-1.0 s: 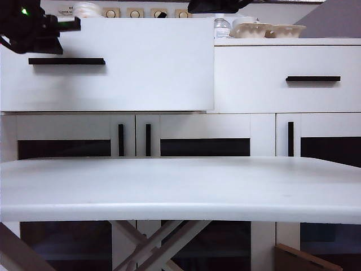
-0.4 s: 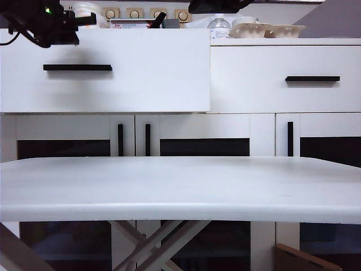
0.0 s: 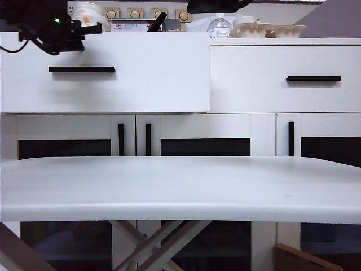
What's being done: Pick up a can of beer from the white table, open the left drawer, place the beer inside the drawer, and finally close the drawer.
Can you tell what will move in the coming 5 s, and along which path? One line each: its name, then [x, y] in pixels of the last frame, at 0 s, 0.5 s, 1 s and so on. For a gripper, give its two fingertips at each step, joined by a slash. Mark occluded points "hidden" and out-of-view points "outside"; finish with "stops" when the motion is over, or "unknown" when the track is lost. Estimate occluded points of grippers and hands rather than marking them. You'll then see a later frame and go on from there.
white drawer with black handle: [83, 72] [87, 75] [91, 76] [95, 78] [98, 80] stops
robot's left gripper: [82, 48]/[83, 48] [89, 49]/[90, 49] [93, 54]/[94, 54] [99, 59]/[99, 59] [98, 64]/[99, 64] [85, 27]/[86, 27] outside outside outside outside outside
robot's right gripper: [183, 9]/[185, 10] [183, 9]/[185, 9] [182, 8]/[184, 9] [182, 8]/[185, 9] [183, 8]/[185, 9] outside outside [288, 5]/[291, 6] [320, 47]/[322, 48] [322, 52]/[325, 53] [322, 53]/[325, 53]

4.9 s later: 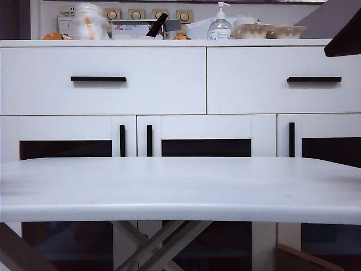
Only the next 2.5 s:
robot's right gripper: [322, 53]/[325, 53] [322, 53]/[324, 53] [322, 53]/[324, 53] [326, 67]/[328, 67] outside outside

